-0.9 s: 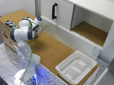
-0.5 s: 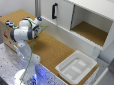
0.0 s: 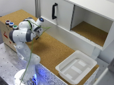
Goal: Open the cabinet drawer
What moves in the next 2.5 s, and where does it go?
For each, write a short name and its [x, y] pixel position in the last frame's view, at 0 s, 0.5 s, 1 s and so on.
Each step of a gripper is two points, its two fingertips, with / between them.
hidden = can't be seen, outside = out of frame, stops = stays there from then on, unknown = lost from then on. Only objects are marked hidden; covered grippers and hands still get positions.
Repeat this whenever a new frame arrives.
gripper: [35, 34]/[34, 33] [39, 36]/[38, 35] [42, 39]/[41, 38] [44, 40]/[44, 39] [47, 42]/[43, 38] [47, 38]/[42, 34]

